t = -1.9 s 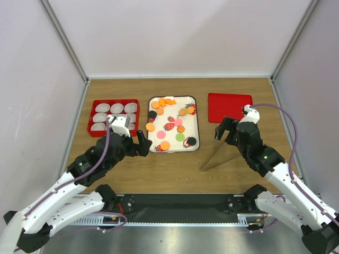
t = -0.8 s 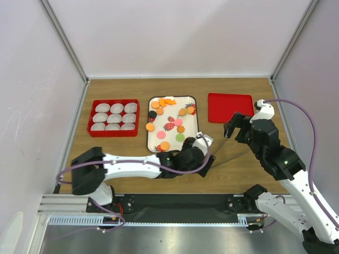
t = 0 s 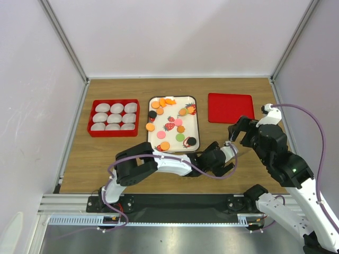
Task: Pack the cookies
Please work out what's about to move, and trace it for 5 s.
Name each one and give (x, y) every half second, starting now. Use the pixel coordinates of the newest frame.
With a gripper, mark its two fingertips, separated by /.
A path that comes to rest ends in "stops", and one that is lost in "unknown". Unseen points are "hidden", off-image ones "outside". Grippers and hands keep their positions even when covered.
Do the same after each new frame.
metal tongs: (220, 158) (220, 158) (220, 157) (214, 155) (190, 151) (166, 147) (148, 143) hidden hidden hidden hidden
robot's left gripper: (214, 154)/(224, 168) (217, 153)/(227, 165) (215, 154)/(225, 165) (214, 154)/(221, 161) (206, 140)/(215, 146) (168, 140)/(178, 143) (142, 144)/(151, 144) (139, 142)/(148, 142) stops
robot's right gripper: (230, 127)/(249, 130) (230, 127)/(250, 130) (231, 127)/(251, 131) (232, 126)/(252, 130) (236, 123)/(256, 128) (233, 125)/(253, 129) (226, 127)/(246, 129) stops

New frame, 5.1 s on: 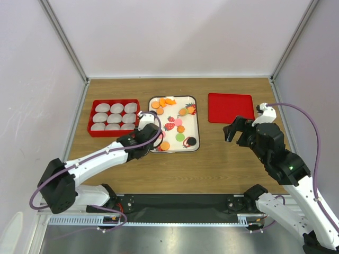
metal tongs: hidden (145, 124) (135, 120) (131, 115) (132, 114) (139, 113) (148, 120) (151, 123) (151, 123) (150, 124) (143, 122)
orange round cookie: hidden (149, 108) hidden hidden hidden hidden (131, 109) stops
robot's left gripper: (142, 140)/(148, 141) (141, 128)/(148, 128) (125, 121)/(131, 120) (126, 117)/(133, 115) (126, 118)/(134, 115) (141, 118)/(149, 117) (144, 126)/(153, 127) (143, 125)/(153, 127) (144, 127)/(152, 128) (145, 127)/(151, 128) (146, 121)/(152, 122)

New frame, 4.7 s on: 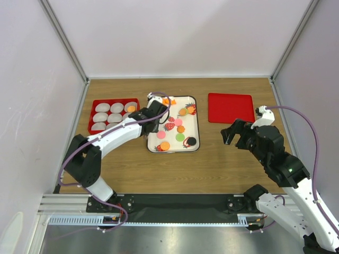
metal tongs: (150, 123) (139, 121) (128, 118) (117, 116) (116, 115) (125, 118) (148, 135) (149, 141) (151, 146) (153, 146) (144, 132)
pink round cookie: (161, 135) (161, 135) (161, 135) (161, 135) (161, 135) (161, 135) (161, 135) (161, 135) (161, 135) (162, 133) (152, 119)
robot's left gripper: (146, 126)/(152, 127) (140, 117)/(147, 118) (113, 119)/(119, 117) (113, 121)/(119, 119) (111, 120)/(120, 117) (119, 117)/(128, 115) (142, 143)/(151, 144) (143, 150)/(153, 151) (146, 152)/(155, 154) (149, 149)/(156, 151) (147, 140)/(154, 141)

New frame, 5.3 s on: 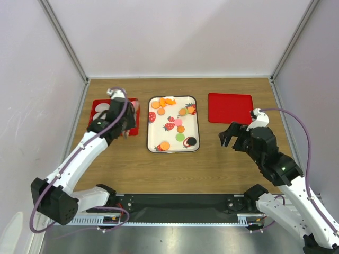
metal tongs: (130, 119) (119, 116) (108, 113) (108, 112) (123, 113) (142, 134) (151, 149) (154, 156) (145, 142) (133, 121) (128, 119)
pink round cookie: (134, 105) hidden hidden hidden hidden (104, 110) stops
orange round cookie: (165, 146) (165, 146) (165, 146) (165, 146) (165, 146) (165, 146) (165, 146) (165, 145) (154, 130) (138, 107) hidden
robot's left gripper: (125, 122)/(133, 121) (100, 121)/(107, 118) (98, 116)/(104, 113) (97, 117)/(106, 113) (105, 113)/(115, 110) (140, 143)/(151, 144) (145, 156)/(155, 159) (147, 159)/(156, 162) (149, 153)/(155, 155) (131, 124)/(138, 124) (122, 122)/(128, 121)

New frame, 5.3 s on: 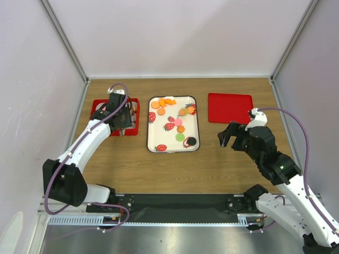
metal tongs: (127, 120) (126, 121) (133, 119) (161, 135) (180, 148) (182, 150) (182, 150) (179, 144) (163, 131) (136, 126) (113, 122)
black round cookie: (192, 141) (192, 141) (192, 141) (192, 141) (192, 141) (192, 141) (192, 141) (189, 135) (179, 120) hidden hidden
robot's left gripper: (121, 124)/(128, 123) (120, 127)/(130, 126) (122, 123)/(132, 122) (160, 137)/(170, 139) (172, 148)/(182, 152) (175, 151)/(183, 155) (176, 152)/(183, 155) (175, 150)/(181, 152) (154, 127)/(160, 128) (113, 124)/(119, 122) (110, 127)/(116, 126)
robot's right gripper: (219, 134)/(237, 136) (219, 134)/(237, 136) (219, 134)/(237, 136) (219, 134)/(238, 136) (221, 135)/(240, 137) (222, 135)/(241, 137) (222, 135)/(241, 137) (222, 135)/(241, 137) (221, 134)/(240, 136) (214, 132)/(232, 133) (211, 130)/(229, 131)

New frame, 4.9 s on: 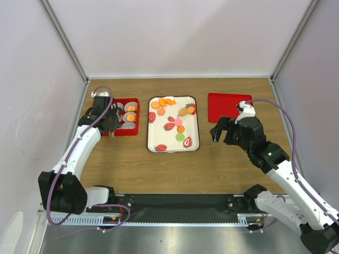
metal tongs: (113, 122) (113, 120) (116, 117) (154, 140) (167, 146) (172, 150) (173, 150) (166, 142) (140, 125) (108, 119) (100, 119)
green round cookie: (180, 137) (180, 137) (180, 137) (180, 137) (180, 137) hidden hidden hidden (163, 116) hidden hidden
robot's left gripper: (110, 127)/(116, 125) (107, 126)/(116, 124) (111, 123)/(120, 121) (148, 140)/(157, 142) (160, 148)/(169, 152) (167, 151)/(176, 155) (167, 152)/(175, 155) (164, 145)/(171, 147) (134, 125)/(141, 125) (100, 125)/(107, 123) (95, 125)/(102, 123)
robot's right gripper: (211, 130)/(229, 132) (210, 129)/(228, 130) (211, 129)/(229, 131) (213, 131)/(231, 133) (216, 134)/(235, 137) (220, 135)/(239, 137) (218, 134)/(237, 135) (218, 134)/(237, 136) (216, 134)/(235, 135) (211, 134)/(229, 134) (210, 134)/(227, 134)

